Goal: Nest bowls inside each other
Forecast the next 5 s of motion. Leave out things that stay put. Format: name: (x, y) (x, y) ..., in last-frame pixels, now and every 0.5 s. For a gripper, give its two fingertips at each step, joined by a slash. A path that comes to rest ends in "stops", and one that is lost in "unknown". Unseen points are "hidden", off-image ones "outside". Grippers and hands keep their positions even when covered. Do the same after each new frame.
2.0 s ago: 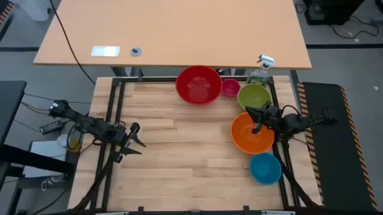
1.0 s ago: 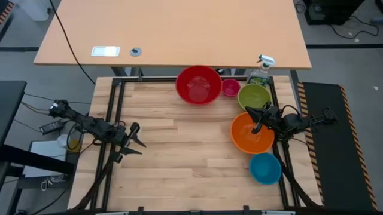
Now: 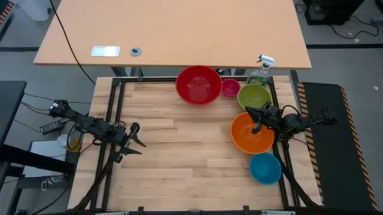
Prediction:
orange bowl: (253, 133) (253, 133) (253, 133) (253, 133) (253, 133) (253, 133) (253, 133) (253, 133) (254, 133) (247, 132) (233, 120)
robot's left gripper: (145, 147)/(141, 154) (143, 144)/(139, 151) (138, 129)/(136, 136) (144, 119)/(144, 126) (147, 116)/(148, 124) (148, 116)/(148, 124) (152, 115)/(153, 122) stops
robot's right gripper: (246, 107)/(246, 107) (246, 107)/(246, 107) (249, 103)/(249, 103) (246, 98)/(246, 98) (247, 109)/(250, 107) (254, 124)/(263, 118) (228, 134)/(235, 128) (231, 141)/(237, 134) (237, 144)/(241, 140) (235, 146)/(235, 146) (220, 138)/(220, 137)

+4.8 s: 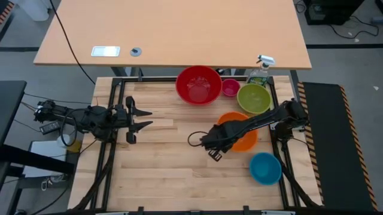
orange bowl: (236, 131) (228, 103) (209, 78) (203, 84) (204, 90) stops
robot's left gripper: (152, 114)/(152, 121) (152, 108)/(154, 115) (152, 105)/(154, 112) (152, 106)/(154, 113) (152, 107)/(154, 113) (152, 107)/(154, 114) (152, 110)/(153, 117) stops
robot's right gripper: (224, 147)/(224, 146) (215, 121)/(215, 121) (199, 97)/(199, 97) (197, 100)/(197, 99) (196, 107)/(198, 101) (200, 102)/(204, 93) (216, 109)/(221, 100) (238, 113)/(244, 107) (244, 113)/(249, 106) (246, 112)/(247, 110) (245, 112)/(245, 112)

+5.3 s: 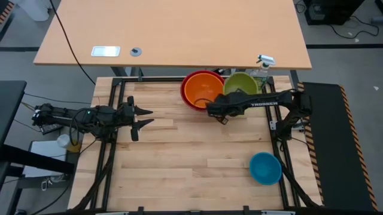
green bowl: (241, 88) (214, 85) (205, 85) (205, 90) stops
robot's right gripper: (230, 105)/(231, 105) (205, 102)/(205, 102) (200, 101)/(201, 101) (202, 104)/(202, 103) (208, 108)/(211, 101) (207, 105)/(210, 98) (205, 128)/(207, 120) (220, 144)/(222, 137) (252, 156)/(258, 150) (260, 159)/(264, 151) (261, 157)/(263, 150)

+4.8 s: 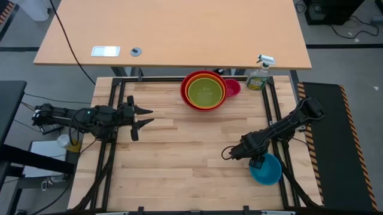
blue bowl: (265, 168) (258, 170) (250, 172) (230, 166) (204, 137) (200, 96) stops
robot's right gripper: (263, 158)/(266, 151) (256, 159)/(256, 153) (258, 160)/(258, 159) (235, 155)/(235, 155) (212, 131)/(212, 131) (212, 91)/(212, 91) (212, 90)/(212, 90) (211, 91)/(216, 88) (226, 94)/(231, 88) (233, 106)/(235, 99) (233, 101)/(235, 93)

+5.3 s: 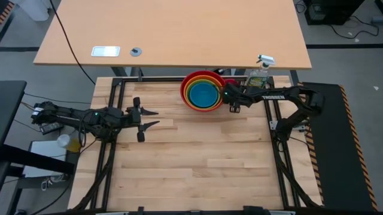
small pink bowl: (230, 88) (230, 88) (231, 87) (232, 88) (232, 88) (226, 84) (198, 91) (197, 91) hidden (196, 93) (196, 93)
robot's left gripper: (158, 114)/(159, 121) (158, 114)/(159, 121) (158, 114)/(159, 121) (158, 114)/(159, 121) (158, 114)/(159, 121) (158, 114)/(159, 121) (158, 113)/(159, 120) (158, 113)/(159, 120) (158, 113)/(159, 120) (147, 112)/(148, 120) (143, 111)/(144, 116)
robot's right gripper: (232, 98)/(234, 90) (231, 97)/(233, 91) (231, 96)/(231, 94) (228, 98)/(228, 98) (230, 99)/(230, 98) (227, 90)/(228, 90) (197, 99)/(197, 98) (197, 100)/(197, 98) (196, 96)/(199, 87) (203, 96)/(206, 89) (223, 97)/(226, 92)

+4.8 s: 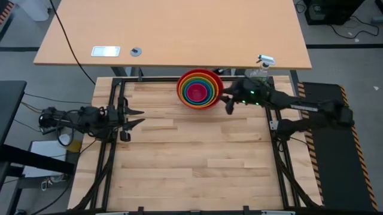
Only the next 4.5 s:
robot's left gripper: (144, 113)/(145, 119) (139, 110)/(140, 115) (139, 111)/(140, 116) (147, 119)/(147, 124) (148, 124)/(147, 128) stops
robot's right gripper: (215, 96)/(218, 91) (232, 101)/(235, 97) (236, 105)/(238, 101) stops

